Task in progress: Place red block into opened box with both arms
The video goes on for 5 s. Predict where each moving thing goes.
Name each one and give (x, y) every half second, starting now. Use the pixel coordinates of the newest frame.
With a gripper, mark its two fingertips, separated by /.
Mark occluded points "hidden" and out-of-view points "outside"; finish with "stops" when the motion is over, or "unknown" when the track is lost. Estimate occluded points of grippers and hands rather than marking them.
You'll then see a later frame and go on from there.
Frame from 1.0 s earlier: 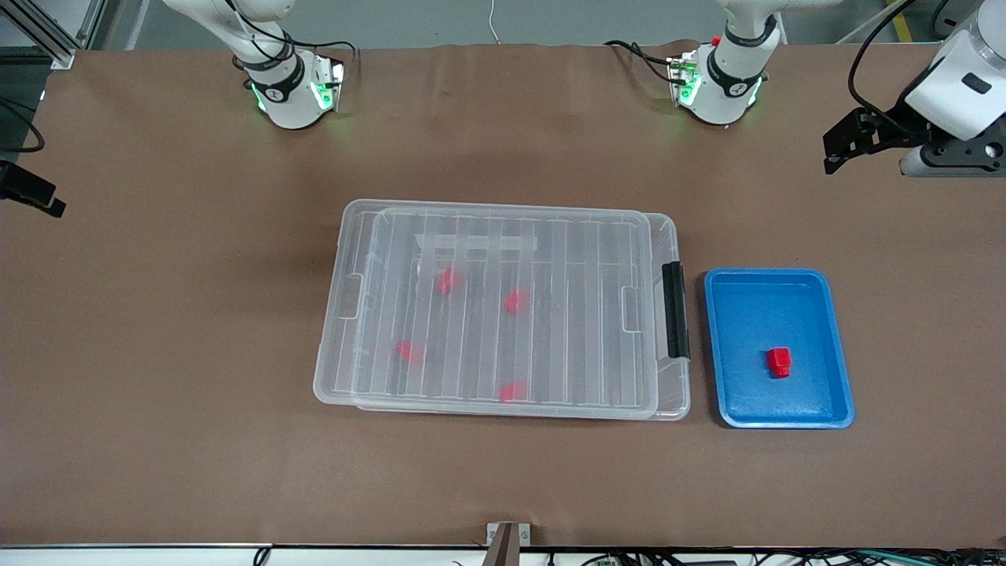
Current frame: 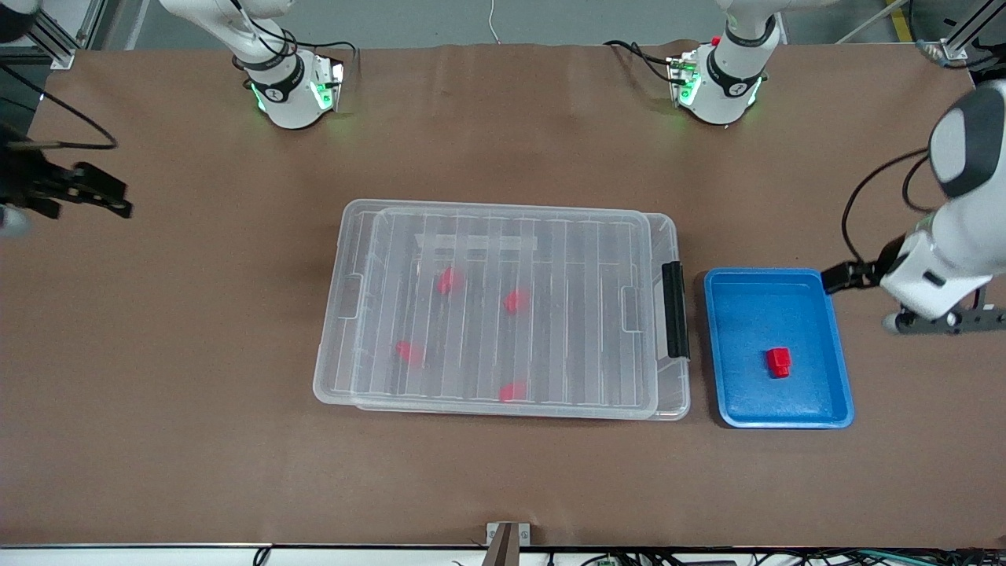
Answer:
red block: (778, 362) (778, 362) (778, 362) (781, 366) (784, 372) (757, 343) (681, 321) hidden hidden hidden hidden
clear plastic lid: (487, 308) (487, 308) (485, 308) (480, 308) (474, 308) (426, 307) (410, 307) stops
robot's left gripper: (829, 289)/(889, 286) (792, 348)/(839, 345) (776, 356)/(810, 353) (766, 358)/(789, 356) (773, 365)/(790, 365) (757, 331)/(777, 331) (666, 305)/(686, 303) (624, 314)/(641, 313) (605, 314)/(622, 314) (599, 319)/(615, 319) (596, 319)/(612, 320)
robot's right gripper: (61, 213)/(128, 213) (234, 285)/(289, 283) (309, 306)/(358, 304) (296, 307)/(345, 306) (275, 310)/(324, 311) (224, 313)/(274, 312) (212, 313)/(262, 312) (140, 279)/(200, 286) (30, 181)/(89, 196) outside/(51, 196) (4, 185)/(64, 201)

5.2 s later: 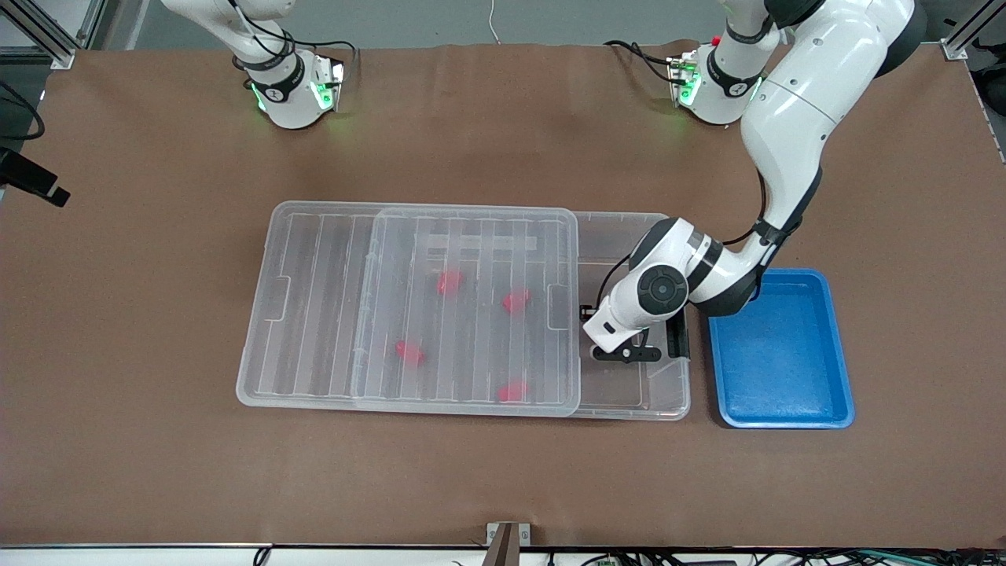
clear plastic lid: (410, 307) (410, 307) (410, 307) (410, 307) (410, 307) (410, 307) (418, 307) (451, 307) (486, 308) stops
robot's left gripper: (592, 319)/(617, 319) (584, 320)/(625, 321) (588, 323)/(631, 325) (604, 319)/(653, 320) (682, 299)/(745, 295) (804, 257)/(880, 254) (843, 199)/(922, 196) (871, 177)/(943, 176) (860, 173)/(932, 173) (848, 168)/(919, 169) (846, 165)/(917, 166)
robot's right gripper: (5, 185)/(65, 201) (5, 185)/(66, 201) (11, 184)/(71, 199) (21, 188)/(78, 198) (123, 244)/(130, 245) (207, 303)/(208, 302) (250, 303)/(251, 303) (295, 302)/(295, 302) (322, 301)/(322, 301) (259, 300)/(272, 301) (76, 220)/(133, 237)

